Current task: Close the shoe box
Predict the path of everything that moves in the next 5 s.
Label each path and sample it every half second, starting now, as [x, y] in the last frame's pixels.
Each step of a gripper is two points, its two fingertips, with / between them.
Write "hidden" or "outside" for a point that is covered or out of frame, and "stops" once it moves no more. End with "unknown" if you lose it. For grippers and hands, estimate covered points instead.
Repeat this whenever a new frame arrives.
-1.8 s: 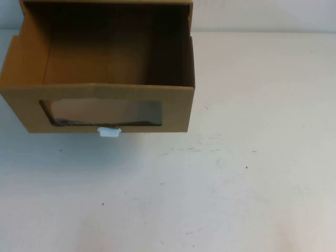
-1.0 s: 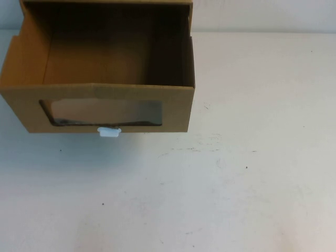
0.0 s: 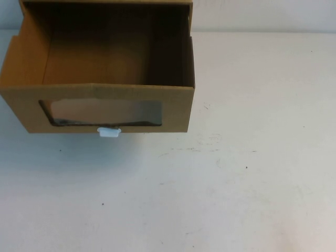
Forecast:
brown cardboard shoe box drawer with window: [100, 75] [100, 75] [100, 75] [100, 75] [100, 75] [100, 75] [100, 75] [100, 75] [100, 70] [103, 57] [107, 49]
right gripper: outside outside outside outside outside [319, 196]/[321, 186] [194, 175]/[190, 165] [128, 146]/[125, 136] [86, 111]/[83, 102] [82, 73]/[80, 64] [85, 51]/[83, 42]

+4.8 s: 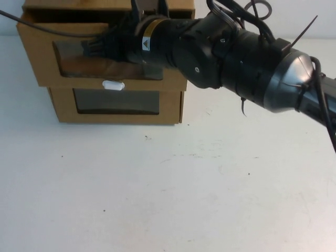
brown cardboard shoe box drawer with window: [107, 51] [107, 46] [108, 41] [108, 37] stops
right gripper: [86, 53]/[83, 44] [84, 48]/[82, 39] [82, 43]/[80, 35] [90, 48]/[86, 35] [189, 85]/[184, 69] [316, 145]/[315, 131] [314, 194]/[315, 182] [306, 205]/[307, 192] outside outside outside

